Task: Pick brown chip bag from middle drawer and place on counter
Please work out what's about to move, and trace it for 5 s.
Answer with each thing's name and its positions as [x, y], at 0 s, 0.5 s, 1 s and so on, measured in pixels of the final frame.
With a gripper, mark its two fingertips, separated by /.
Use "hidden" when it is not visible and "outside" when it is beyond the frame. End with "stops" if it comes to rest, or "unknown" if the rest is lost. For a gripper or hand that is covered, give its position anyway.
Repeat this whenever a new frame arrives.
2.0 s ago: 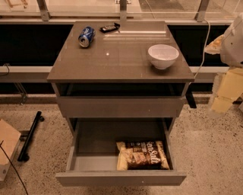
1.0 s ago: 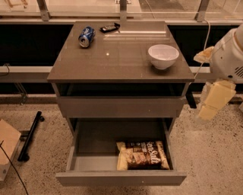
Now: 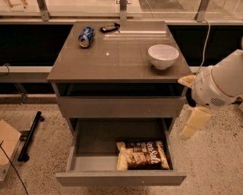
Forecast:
robot gripper: [178, 81]/[181, 138] [176, 87]/[178, 140] [165, 96]/[167, 147] [154, 106]/[156, 155] [150, 113]/[151, 160] [147, 120]/[147, 165] [143, 123]/[141, 167] [143, 126]/[140, 166] [143, 127]/[138, 165] [143, 126]/[137, 163] [142, 127]/[135, 162]

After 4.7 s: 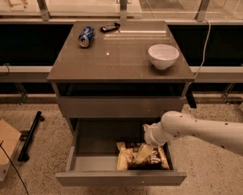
brown chip bag: [143, 156] [143, 156] [143, 156] [143, 156] [143, 156] [143, 156] [143, 155] [145, 153] [152, 148] [159, 142] [161, 128]
robot gripper: [143, 126]/[137, 162] [141, 128]/[134, 163] [140, 131]/[132, 163] [138, 134]/[131, 165] [136, 139]/[130, 164] [135, 143]/[131, 161] [135, 145]/[131, 158] [137, 144]/[134, 156] [144, 139]/[141, 150] [151, 132]/[149, 144] [153, 120]/[152, 133]

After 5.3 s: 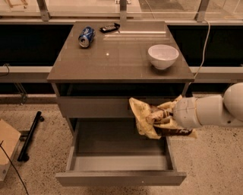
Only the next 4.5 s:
brown chip bag: [162, 118] [167, 102] [172, 88] [166, 87] [152, 82] [136, 74] [122, 68] [114, 64] [111, 63] [112, 61]
robot gripper: [153, 110]/[153, 124] [159, 93]/[159, 111] [163, 79]/[164, 99] [157, 78]/[158, 98] [144, 74]/[145, 93] [129, 67]/[131, 85] [115, 61]/[117, 78] [106, 56]/[108, 73] [101, 52]/[103, 68] [101, 48]/[102, 64]

